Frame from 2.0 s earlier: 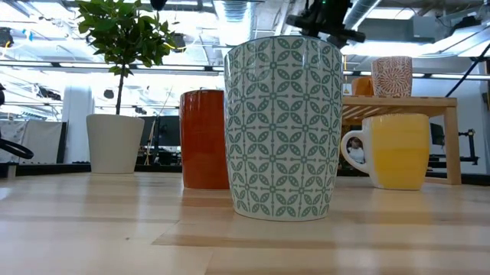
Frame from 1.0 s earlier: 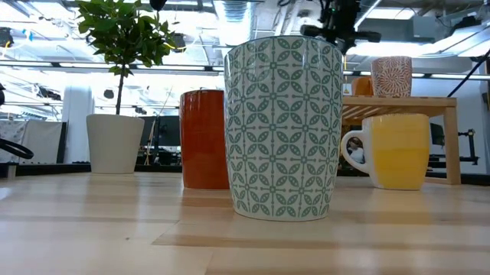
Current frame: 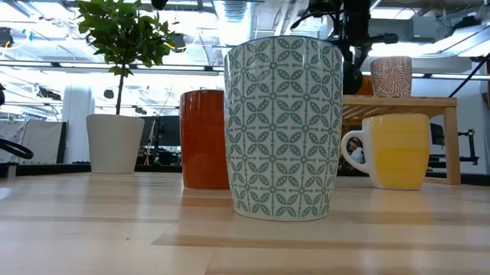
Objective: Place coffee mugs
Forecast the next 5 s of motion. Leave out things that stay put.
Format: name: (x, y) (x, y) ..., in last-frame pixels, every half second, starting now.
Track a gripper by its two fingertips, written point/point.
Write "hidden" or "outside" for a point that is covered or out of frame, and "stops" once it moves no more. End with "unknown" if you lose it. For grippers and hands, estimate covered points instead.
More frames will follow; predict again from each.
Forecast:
robot's left gripper: outside outside outside outside outside outside outside outside (200, 44)/(203, 29) (203, 96)/(211, 87) (193, 127)/(203, 122)
robot's right gripper: (350, 77)/(354, 76) (347, 76)/(352, 76) (347, 77)/(352, 77) (339, 76)/(352, 76) (341, 72)/(353, 72) (320, 36)/(330, 39) (348, 1)/(356, 10) outside outside outside outside

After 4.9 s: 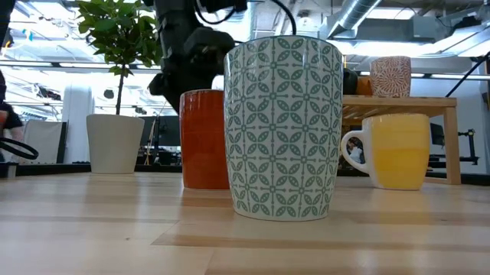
red mug: (214, 139) (212, 114) (242, 20) (264, 31) (276, 37) hidden hidden hidden hidden hidden hidden
robot's left gripper: (193, 127)/(204, 122) (193, 119)/(193, 119) (237, 15)/(237, 15) (256, 21)/(256, 20) (255, 52)/(255, 52) (251, 62)/(251, 61) (260, 66)/(263, 64) (265, 62)/(269, 59) (254, 18)/(260, 10) outside (263, 66)/(263, 66)

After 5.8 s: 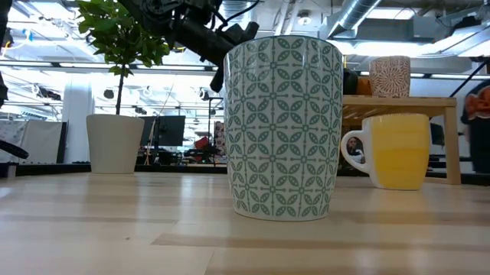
yellow and white mug: (391, 151) (391, 151) (391, 151) (391, 151) (391, 151) (393, 145) (400, 115) (345, 11) (335, 57) (334, 66) (338, 71)
robot's left gripper: (265, 79)/(265, 79) (258, 80)/(258, 80) (239, 74)/(239, 74) (205, 28)/(205, 28) (197, 27)/(197, 27) (197, 28)/(197, 28) (198, 25)/(198, 25) stops
robot's right gripper: outside outside outside (423, 49)/(434, 54) (416, 103)/(435, 105) (415, 134)/(434, 133) (421, 108)/(423, 108) (371, 11)/(372, 12) (355, 51)/(357, 51) (354, 61)/(356, 61) (353, 62)/(358, 62)

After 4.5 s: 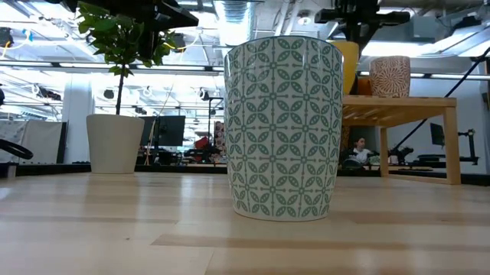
yellow and white mug: (334, 66) (338, 71) (339, 72) (342, 73) stops
green patterned mug: (283, 127) (283, 127) (283, 127) (283, 127) (283, 127) (283, 127) (283, 127) (269, 125) (250, 123) (254, 101) (263, 74)
robot's left gripper: (199, 21)/(199, 21) (199, 21)/(199, 21) (199, 21)/(199, 21) (199, 20)/(199, 20) (199, 19)/(199, 19) outside (220, 21)/outside (236, 94)/(259, 72) (225, 141)/(247, 128) (230, 61)/(230, 61) (253, 38)/(253, 38)
robot's right gripper: (354, 61)/(356, 61) (353, 62)/(358, 62) (352, 62)/(359, 62) (345, 61)/(364, 61) (337, 34)/(354, 37) (369, 4)/(385, 14) (380, 2)/(393, 13) (380, 1)/(392, 11) (380, 1)/(391, 11) outside/(390, 10) outside/(374, 1)

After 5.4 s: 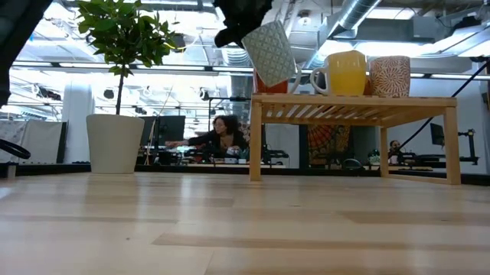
green patterned mug: (271, 53) (274, 58) (277, 63) (280, 68) stops
robot's left gripper: (261, 57)/(261, 57) (253, 67)/(253, 67) (261, 68)/(267, 66) (264, 59)/(274, 53) (268, 11)/(276, 0) outside (162, 19)/(162, 19) (132, 38)/(132, 38) (123, 34)/(123, 34) (124, 47)/(124, 47) (120, 78)/(120, 78)
robot's right gripper: outside outside outside outside outside outside outside outside outside/(398, 8) (410, 19)/(410, 22) (383, 45)/(383, 45)

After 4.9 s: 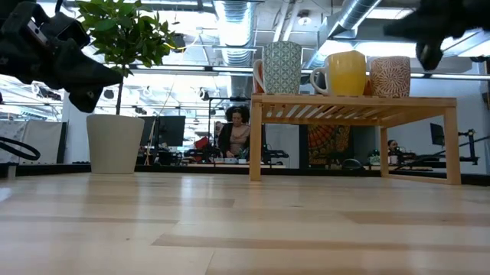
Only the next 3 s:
robot's left gripper: (120, 78)/(120, 78) (120, 78)/(120, 78) (120, 78)/(120, 78) (119, 56)/(119, 56) (119, 67)/(119, 67) stops
robot's right gripper: (384, 30)/(384, 30) (387, 76)/(387, 76) (386, 87)/(386, 88) stops

